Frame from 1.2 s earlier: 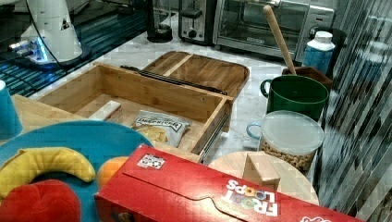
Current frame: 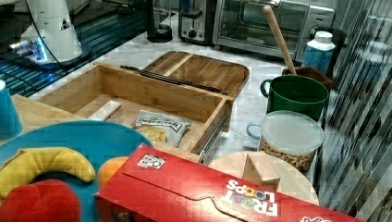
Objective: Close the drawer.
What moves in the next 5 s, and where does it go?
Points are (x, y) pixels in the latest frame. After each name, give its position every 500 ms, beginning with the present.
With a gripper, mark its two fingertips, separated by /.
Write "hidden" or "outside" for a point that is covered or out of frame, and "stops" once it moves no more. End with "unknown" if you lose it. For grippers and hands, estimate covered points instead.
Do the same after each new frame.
wooden drawer with black handle: (138, 113) (138, 113) (138, 113) (138, 113) (136, 115) (129, 121) (107, 141) (84, 160) (79, 165) stops
black robot gripper: outside outside outside (175, 79)/(178, 80) (171, 82)/(175, 83) (164, 89)/(168, 90) (146, 107)/(150, 108) (127, 125)/(132, 126) (123, 129)/(128, 131) stops

